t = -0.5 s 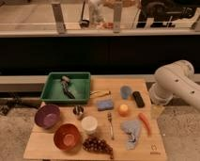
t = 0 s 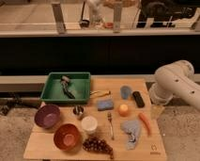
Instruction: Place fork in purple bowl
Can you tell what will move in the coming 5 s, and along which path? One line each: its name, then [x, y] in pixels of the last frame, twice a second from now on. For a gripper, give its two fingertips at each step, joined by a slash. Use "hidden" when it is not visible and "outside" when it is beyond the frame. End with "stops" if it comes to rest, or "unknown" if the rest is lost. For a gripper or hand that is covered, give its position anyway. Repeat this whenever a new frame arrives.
white robot gripper with yellow fingers: [154, 119]/[152, 109] [150, 120]/[148, 110] [147, 121]/[145, 111] [143, 121]/[141, 111] [139, 122]/[138, 112] [135, 123]/[135, 112] [132, 124]/[131, 113] [128, 125]/[128, 114] [124, 126]/[124, 114] [120, 127]/[121, 115] [119, 127]/[120, 115]

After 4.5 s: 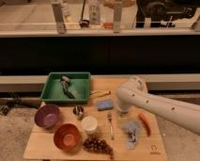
white robot gripper with yellow fingers: [120, 127]/[121, 115] [119, 127]/[120, 115] [119, 127]/[119, 115] [118, 127]/[119, 116] [117, 128]/[118, 116] [116, 128]/[117, 116] [115, 128]/[116, 116] [114, 128]/[116, 116] [114, 128]/[115, 117] [113, 128]/[114, 117] [112, 127]/[114, 116]

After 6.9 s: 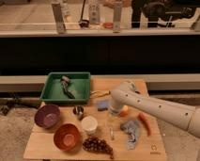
white robot gripper with yellow fingers: [109, 131]/[112, 119] [109, 131]/[112, 118] [109, 130]/[112, 118] [109, 129]/[111, 117] [108, 128]/[111, 116] [108, 126]/[111, 115] [108, 123]/[111, 112] [107, 120]/[111, 110] [106, 118]/[112, 108] [105, 118]/[113, 110] [104, 121]/[115, 114]

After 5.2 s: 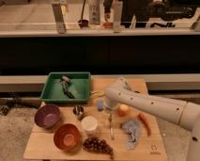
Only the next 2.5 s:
white robot gripper with yellow fingers: [104, 123]/[116, 117] [102, 123]/[117, 120] [101, 123]/[118, 121] [101, 124]/[118, 123] [101, 125]/[118, 124] [102, 125]/[119, 125]

